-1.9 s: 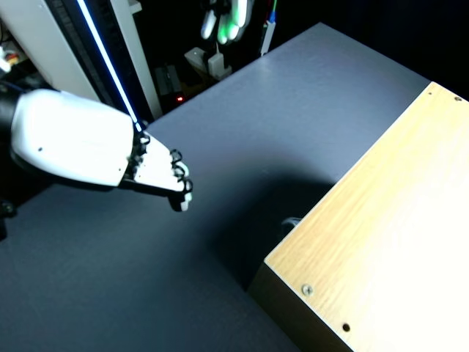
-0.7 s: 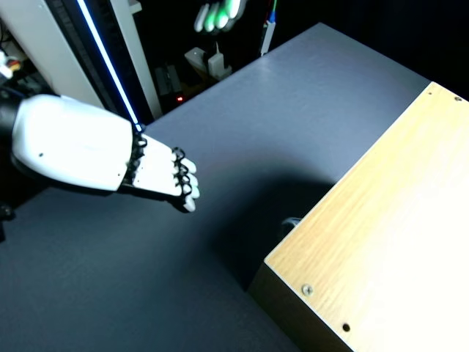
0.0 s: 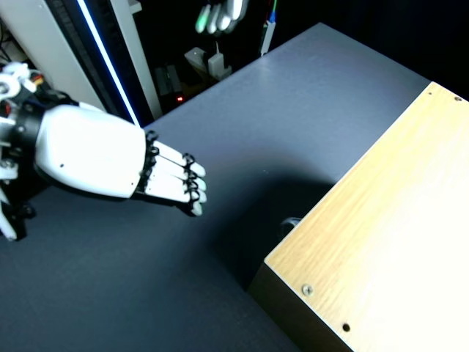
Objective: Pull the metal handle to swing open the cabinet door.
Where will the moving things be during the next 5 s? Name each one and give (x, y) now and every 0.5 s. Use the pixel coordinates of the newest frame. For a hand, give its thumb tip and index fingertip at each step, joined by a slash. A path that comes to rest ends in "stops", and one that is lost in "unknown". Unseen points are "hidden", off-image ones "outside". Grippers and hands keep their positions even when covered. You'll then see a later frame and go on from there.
left robot hand: (155, 145)/(203, 173) (176, 149)/(229, 189) (191, 169)/(235, 230) (194, 180)/(228, 245) (195, 192)/(220, 259) (192, 204)/(210, 271) (207, 189)/(226, 255) (221, 178)/(239, 243) (229, 184)/(244, 248) (238, 193)/(252, 255) (249, 192)/(261, 252)

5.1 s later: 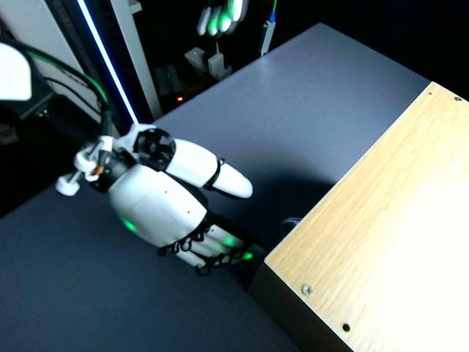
brown cabinet door with metal handle: (321, 208) (321, 208) (321, 208) (321, 208) (319, 207) (319, 207) (319, 207) (320, 207) (313, 202) (302, 187) (295, 176)
left robot hand: (251, 191)/(263, 252) (256, 189)/(270, 248) (262, 187)/(277, 244) (264, 183)/(281, 238) (253, 175)/(273, 226) (252, 179)/(270, 232) (265, 183)/(282, 237) (270, 180)/(286, 232) (262, 169)/(274, 223) (248, 145)/(256, 198) (233, 126)/(242, 181)

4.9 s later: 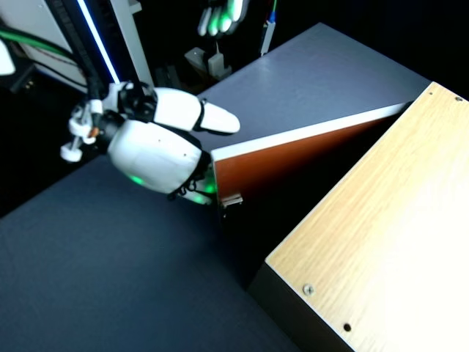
brown cabinet door with metal handle: (295, 175) (296, 177) (296, 178) (296, 178) (296, 178) (296, 178) (296, 178) (296, 177) (294, 173) (293, 170) (293, 155)
left robot hand: (238, 126)/(244, 181) (215, 128)/(232, 179) (192, 119)/(221, 171) (168, 120)/(205, 171) (155, 143)/(195, 192) (158, 170)/(199, 220) (178, 193)/(218, 245) (197, 204)/(234, 255) (214, 194)/(245, 240) (231, 185)/(256, 226) (229, 158)/(256, 201)

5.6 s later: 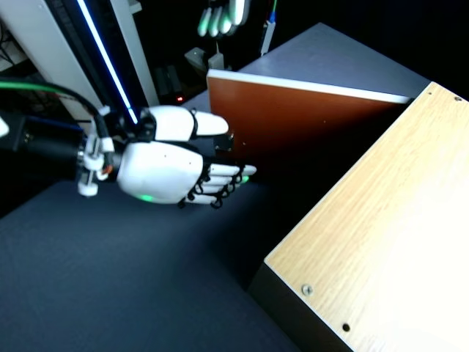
brown cabinet door with metal handle: (292, 138) (293, 135) (296, 128) (303, 118) (312, 111) (313, 110) (319, 107) stops
left robot hand: (227, 127)/(255, 170) (232, 109)/(261, 153) (236, 90)/(265, 135) (240, 73)/(266, 114) (241, 59)/(267, 100) (245, 53)/(270, 94) (251, 48)/(276, 89) (251, 59)/(275, 101) (245, 75)/(272, 118) (234, 92)/(265, 135) (227, 100)/(260, 142)

